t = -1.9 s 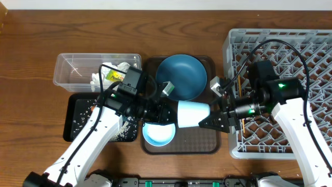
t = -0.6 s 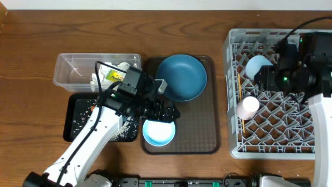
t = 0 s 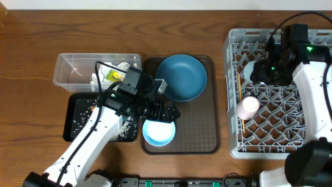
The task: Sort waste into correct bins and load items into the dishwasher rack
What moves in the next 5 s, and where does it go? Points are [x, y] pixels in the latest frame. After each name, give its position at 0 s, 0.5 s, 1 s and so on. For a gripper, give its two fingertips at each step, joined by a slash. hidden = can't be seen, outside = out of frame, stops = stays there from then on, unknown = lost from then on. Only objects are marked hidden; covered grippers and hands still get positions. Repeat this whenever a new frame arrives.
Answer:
light blue cup: [254, 72] [251, 81] [247, 82] [247, 81] [247, 81] [246, 81] [246, 82] hidden hidden hidden [245, 82]
robot's right gripper: [252, 78]/[267, 79] [243, 79]/[268, 82] [247, 76]/[273, 79] [265, 72]/[265, 72] [259, 74]/[262, 74] [256, 79]/[257, 79] [242, 79]/[244, 79] [239, 73]/[241, 73] [206, 80]/[210, 79] [191, 90]/[195, 89] [183, 101]/[186, 99]

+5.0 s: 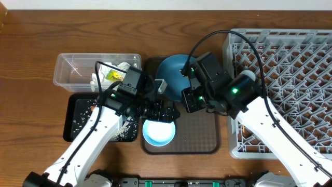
robot's left gripper: [163, 111]/[183, 113] [163, 111]/[183, 113] [163, 110]/[183, 113] [119, 103]/[139, 95] [104, 106]/[122, 93] stops
robot's right gripper: [183, 101]/[186, 99] [198, 93]/[204, 92] [204, 106]/[209, 105] [195, 113]/[200, 113] [168, 129]/[179, 126] [168, 129]/[180, 125] [161, 129]/[182, 123] [165, 125]/[175, 123] [163, 130]/[173, 127] [168, 132]/[173, 131] [164, 134]/[178, 130]

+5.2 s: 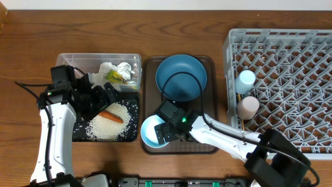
small light blue bowl: [157, 131] [157, 131] [159, 126] [161, 121] [183, 109] [224, 97] [273, 77] [317, 35] [313, 43] [298, 50] [291, 57]
robot's right gripper: [159, 136]/[182, 129] [168, 133]/[173, 131] [171, 132]/[171, 132] [174, 123]/[174, 123] [191, 104]/[191, 104] [244, 95]/[244, 95] [300, 77]/[300, 77] outside [323, 40]/[323, 40] [305, 43]/[305, 43] [279, 44]/[284, 41]

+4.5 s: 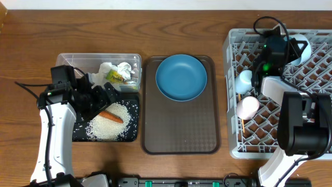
small light blue bowl: [298, 50] [291, 57] [285, 65] [284, 66] [284, 66] [284, 66] [284, 66] [281, 65] stops
robot's right gripper: [305, 43]/[305, 43] [279, 44]/[284, 41] [266, 47]/[275, 40] [264, 54]/[276, 45] [311, 66]/[311, 66] [284, 66]/[284, 66] [287, 60]/[287, 60] [290, 69]/[290, 69] [285, 59]/[285, 59] [265, 84]/[265, 84] [228, 96]/[228, 96]

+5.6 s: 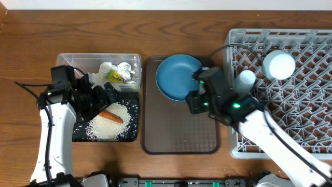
large dark blue bowl: [181, 77] [185, 78] [192, 82] [195, 86] [192, 88] [211, 79] [238, 77] [266, 75] [274, 75] [275, 79] [281, 87]
robot's right gripper: [184, 99]/[193, 97] [176, 100]/[186, 97] [176, 105]/[186, 101] [176, 102]/[176, 101] [172, 95]/[172, 95] [201, 88]/[201, 88] [232, 86]/[232, 86] [258, 82]/[258, 82] [275, 83]/[275, 83] [276, 78]/[276, 78] [295, 86]/[295, 86]

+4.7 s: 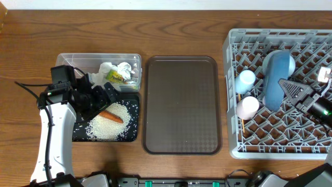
large dark blue bowl: [276, 81] [285, 91] [293, 102] [295, 108] [293, 111] stops
robot's right gripper: [281, 80]/[281, 80] [306, 91]/[306, 92] [314, 96]/[315, 109] [328, 99]/[328, 120] [317, 91]/[320, 112] [250, 81]/[260, 91] [215, 93]/[227, 95] [226, 94]/[247, 96] [231, 94]/[254, 96] [232, 95]/[255, 96] [237, 91]/[262, 90]

